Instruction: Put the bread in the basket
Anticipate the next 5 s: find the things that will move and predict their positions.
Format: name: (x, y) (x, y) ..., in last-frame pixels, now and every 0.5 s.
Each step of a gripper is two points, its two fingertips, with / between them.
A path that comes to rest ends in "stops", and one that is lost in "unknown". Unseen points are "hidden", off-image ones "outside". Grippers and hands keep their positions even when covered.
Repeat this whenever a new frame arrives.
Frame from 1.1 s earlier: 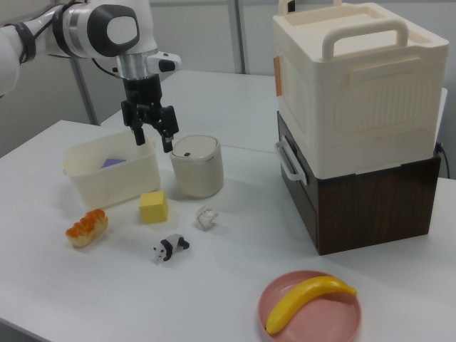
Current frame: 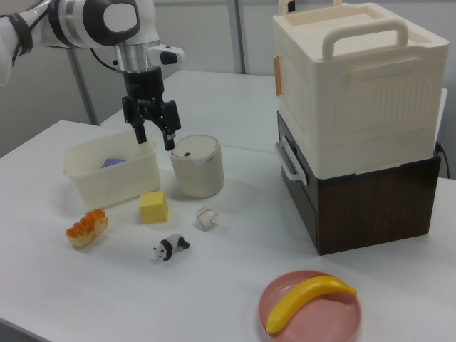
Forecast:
bread loaf: (88, 228) (88, 228) (88, 228) (88, 228) (88, 228) (88, 228) (87, 227) (83, 224) (80, 219) (101, 186) (121, 153)
robot gripper: (142, 143)/(170, 150) (143, 143)/(171, 150) (143, 154)/(172, 159) (142, 166)/(172, 170) (141, 179)/(171, 181) (107, 194)/(138, 195) (81, 206)/(111, 207) (77, 209)/(98, 212) (74, 210)/(87, 215) (94, 179)/(108, 184) (114, 147)/(129, 152)

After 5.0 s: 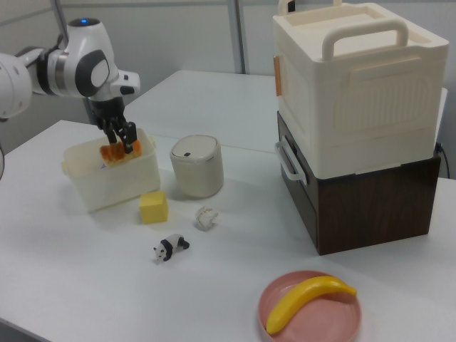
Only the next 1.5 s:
robot gripper: (114, 147)/(129, 152) (123, 145)/(143, 151) (131, 144)/(158, 150) (137, 143)/(167, 149)

